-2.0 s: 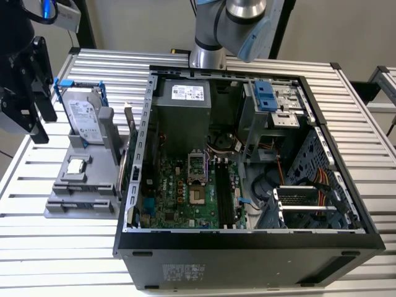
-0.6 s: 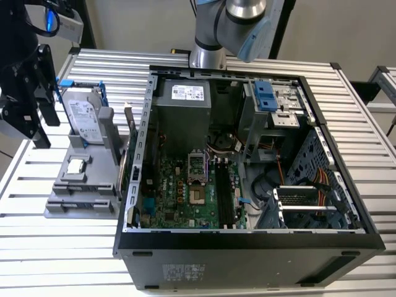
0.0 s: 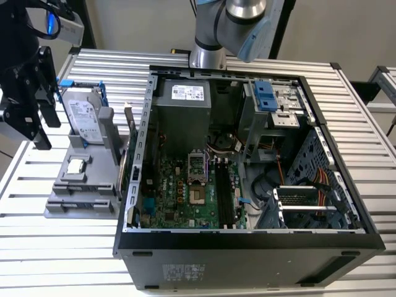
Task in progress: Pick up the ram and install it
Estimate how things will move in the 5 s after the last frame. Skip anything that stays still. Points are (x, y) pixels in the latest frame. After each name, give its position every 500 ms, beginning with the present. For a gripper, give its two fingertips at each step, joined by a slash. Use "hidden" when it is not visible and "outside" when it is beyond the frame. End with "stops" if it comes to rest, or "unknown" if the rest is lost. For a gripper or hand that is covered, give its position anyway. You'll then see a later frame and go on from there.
black two-finger gripper: (45, 148)/(54, 126) (45, 148)/(54, 126) (45, 148)/(55, 126) (45, 148)/(55, 126) (45, 150)/(56, 128) (46, 151)/(56, 129) (47, 152)/(57, 131) (47, 153)/(57, 132) (48, 154)/(58, 133) stops

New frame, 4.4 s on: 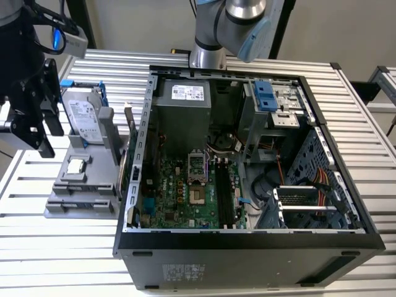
black two-finger gripper: (48, 155)/(58, 134) (49, 157)/(59, 135) (50, 158)/(60, 136) (52, 159)/(61, 137) (52, 160)/(61, 139) (53, 161)/(62, 140) (53, 163)/(63, 141) (54, 164)/(63, 143) (55, 166)/(64, 144) stops

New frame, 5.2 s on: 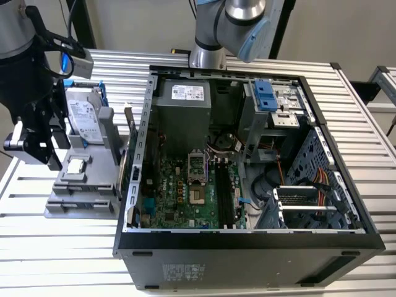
black two-finger gripper: (56, 169)/(66, 147) (57, 170)/(66, 148) (57, 171)/(66, 149) (58, 172)/(67, 150) (59, 174)/(68, 152) (60, 175)/(68, 153) (61, 176)/(69, 155) (61, 177)/(70, 156) (62, 178)/(70, 157) stops

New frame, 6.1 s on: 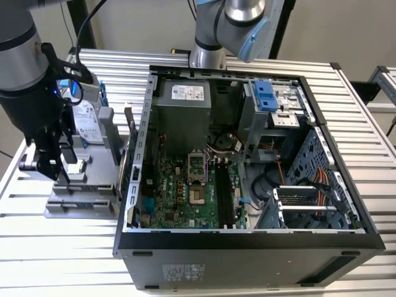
black two-finger gripper: (65, 183)/(72, 162) (66, 184)/(73, 163) (66, 185)/(74, 164) (67, 187)/(74, 166) (68, 188)/(75, 167) (68, 189)/(75, 168) (69, 191)/(75, 170) (69, 191)/(76, 170) (70, 192)/(76, 172) stops

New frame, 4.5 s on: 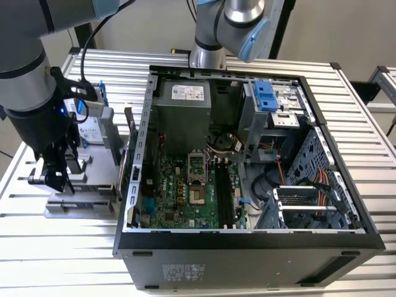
black two-finger gripper: (71, 193)/(77, 173) (71, 194)/(77, 173) (71, 195)/(77, 174) (72, 196)/(77, 176) (72, 197)/(78, 176) (72, 198)/(78, 178) (72, 199)/(78, 179) (72, 200)/(78, 179) (72, 201)/(78, 180) (73, 203)/(78, 182) (73, 204)/(79, 183)

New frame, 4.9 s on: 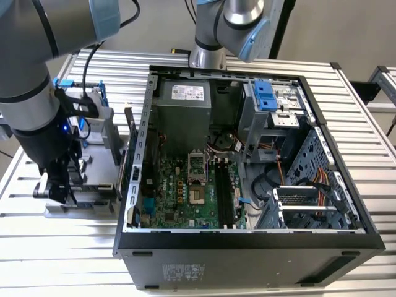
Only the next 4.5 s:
black two-finger gripper: (73, 204)/(79, 183) (73, 205)/(79, 185) (73, 206)/(79, 186) (73, 208)/(79, 187) (74, 209)/(79, 189) (74, 211)/(80, 190) (74, 212)/(80, 191) stops

